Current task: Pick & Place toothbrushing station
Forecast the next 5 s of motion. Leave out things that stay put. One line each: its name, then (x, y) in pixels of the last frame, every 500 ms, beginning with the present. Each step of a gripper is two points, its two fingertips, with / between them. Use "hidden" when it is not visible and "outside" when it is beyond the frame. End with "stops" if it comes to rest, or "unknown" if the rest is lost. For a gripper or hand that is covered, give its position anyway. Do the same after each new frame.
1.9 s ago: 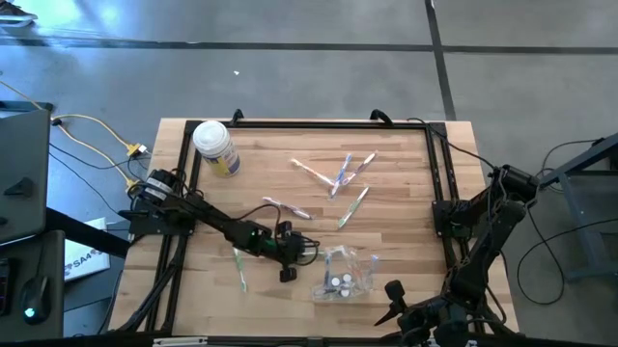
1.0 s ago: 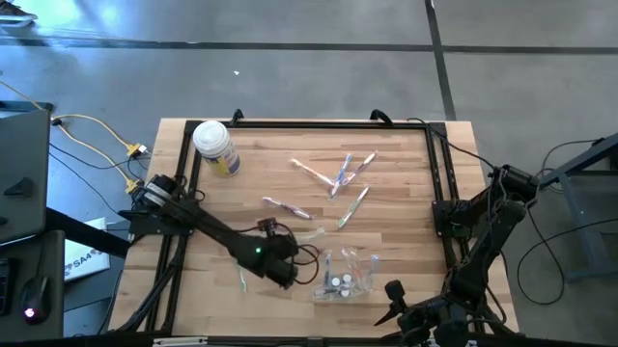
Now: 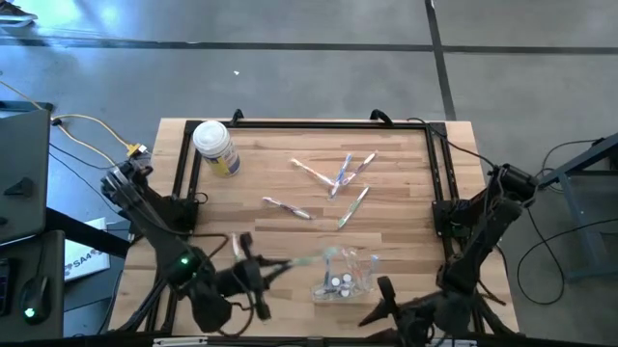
teal and white toothbrush: (307, 260) (324, 276) (342, 291) (349, 298) (349, 297) (351, 292) (386, 280) (380, 279) (373, 275) (367, 271) (364, 271)
robot's left gripper: (292, 263)/(293, 265) (310, 292)/(310, 294) (328, 297)/(328, 299) (332, 294)/(332, 296) (331, 294)/(331, 296) (331, 288)/(330, 304) (325, 275)/(326, 296) (296, 253)/(300, 271) (285, 247)/(290, 264) stops
robot's right gripper: (363, 339)/(358, 326) (344, 303)/(345, 279) (347, 320)/(345, 291) (348, 318)/(346, 294) (345, 305)/(345, 301) (344, 299)/(344, 298) (380, 282)/(380, 281) (385, 296)/(385, 295) (369, 266)/(369, 265) (363, 270)/(363, 269) (357, 275)/(357, 274)

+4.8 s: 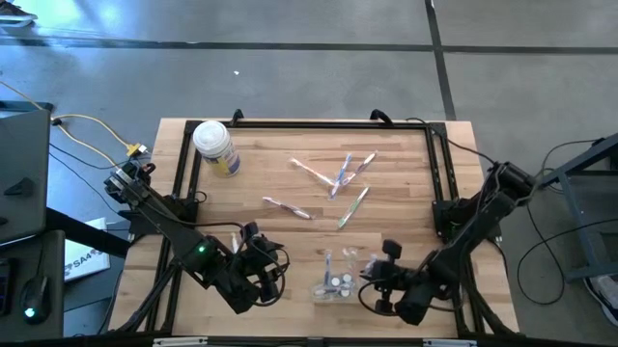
robot's left gripper: (284, 247)/(290, 263) (284, 248)/(290, 264) (284, 250)/(289, 267) (284, 251)/(289, 267) (283, 252)/(289, 269) (280, 260)/(285, 277) (249, 257)/(255, 272) (236, 257)/(234, 272) (237, 258)/(232, 272) (233, 252)/(225, 265) (235, 253)/(227, 266)
robot's right gripper: (360, 273)/(360, 273) (355, 275)/(355, 274) (356, 284)/(357, 275) (356, 288)/(357, 272) (359, 292)/(360, 277) (369, 293)/(368, 278) (381, 304)/(379, 288) stops

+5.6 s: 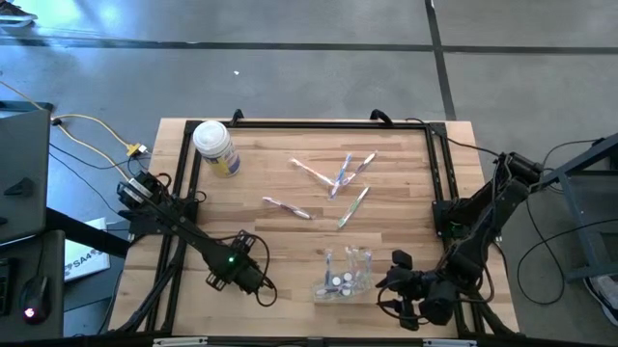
robot's left gripper: (239, 252)/(231, 264) (244, 250)/(234, 261) (248, 253)/(238, 263) (247, 255)/(237, 266) (250, 256)/(239, 267) (250, 256)/(240, 266) (252, 256)/(240, 265) (250, 259)/(239, 267) (242, 262)/(239, 264) (246, 263)/(246, 264) (255, 269)/(255, 269)
robot's right gripper: (377, 303)/(376, 288) (377, 303)/(376, 288) (377, 303)/(376, 288) (373, 300)/(373, 285) (365, 303)/(365, 289) (361, 305)/(361, 291) (362, 309)/(361, 295) (362, 312)/(361, 297) (362, 312)/(361, 297) (363, 314)/(361, 298) (367, 320)/(363, 303)

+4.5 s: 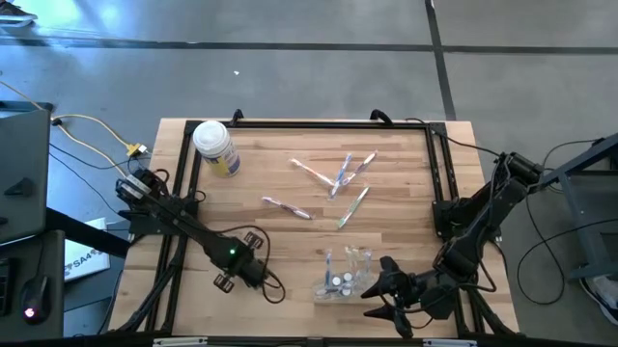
green and white toothbrush: hidden hidden (293, 297) (301, 294) (313, 292) (319, 288) (321, 285) (324, 287) (326, 288) stops
robot's left gripper: (246, 263)/(246, 264) (255, 269)/(255, 269) (278, 287)/(278, 288) (310, 291)/(310, 291) (325, 290)/(325, 291) (317, 284)/(317, 285) (320, 285)/(320, 286) (321, 285)/(321, 289) (321, 285)/(321, 290) (321, 284)/(321, 295) (320, 276)/(321, 291)
robot's right gripper: (363, 314)/(361, 298) (367, 320)/(363, 303) (386, 337)/(378, 320) stops

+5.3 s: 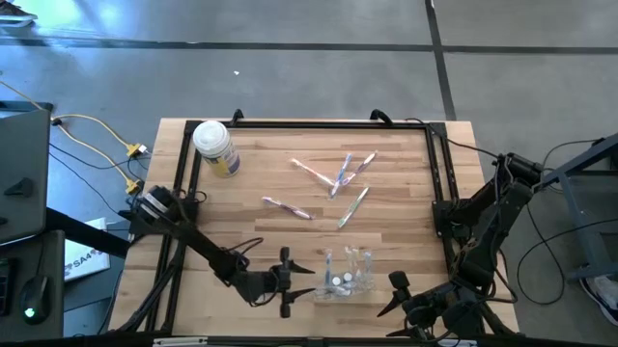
purple and white toothbrush: (288, 207) (288, 207) (288, 207) (288, 207) (288, 207) (288, 207) (287, 208) (283, 209) (279, 211) (289, 250) (300, 304)
robot's left gripper: (315, 275)/(315, 291) (286, 245)/(291, 260) (271, 205)/(276, 217) (272, 190)/(275, 202) (279, 192)/(279, 205) (277, 195)/(276, 207) (273, 196)/(272, 207) (269, 204)/(269, 204) (263, 203)/(263, 203) (266, 237)/(266, 237) (290, 311)/(290, 311)
robot's right gripper: (386, 336)/(378, 318) (386, 335)/(379, 318) (386, 336)/(379, 318) (383, 333)/(377, 316) (378, 333)/(373, 315) (378, 333)/(373, 315) (378, 333)/(373, 315) (378, 333)/(373, 315) (376, 331)/(371, 314) (374, 334)/(369, 316) outside

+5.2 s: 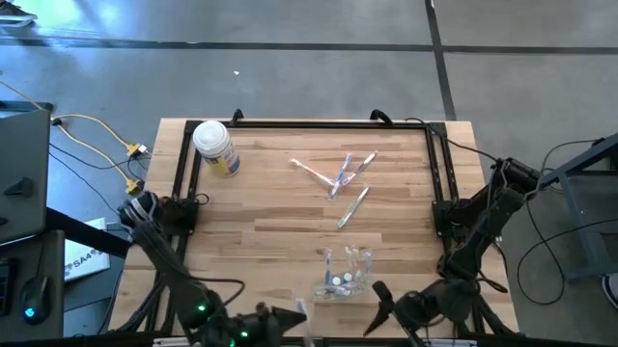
purple and white toothbrush: (305, 326) (318, 335) (326, 331) (335, 321) (335, 322) (333, 322) (337, 319) (359, 315) (383, 301) (381, 281) (371, 276)
robot's left gripper: (306, 318)/(306, 318) (321, 329)/(321, 329) (328, 320)/(328, 320) (334, 308)/(334, 308) (334, 308)/(334, 308) (335, 317)/(335, 317) (338, 320)/(334, 318) (322, 298)/(323, 306) (308, 252)/(315, 263) (288, 209)/(293, 219) (282, 210)/(286, 218)
robot's right gripper: outside/(363, 337) (345, 337)/(336, 316) (336, 333)/(327, 312) (336, 334)/(328, 313) (330, 322)/(328, 317) (329, 320)/(329, 319) (331, 321)/(330, 320) (352, 323)/(352, 322) (382, 301)/(382, 300) (378, 275)/(379, 274) (360, 271)/(360, 270)

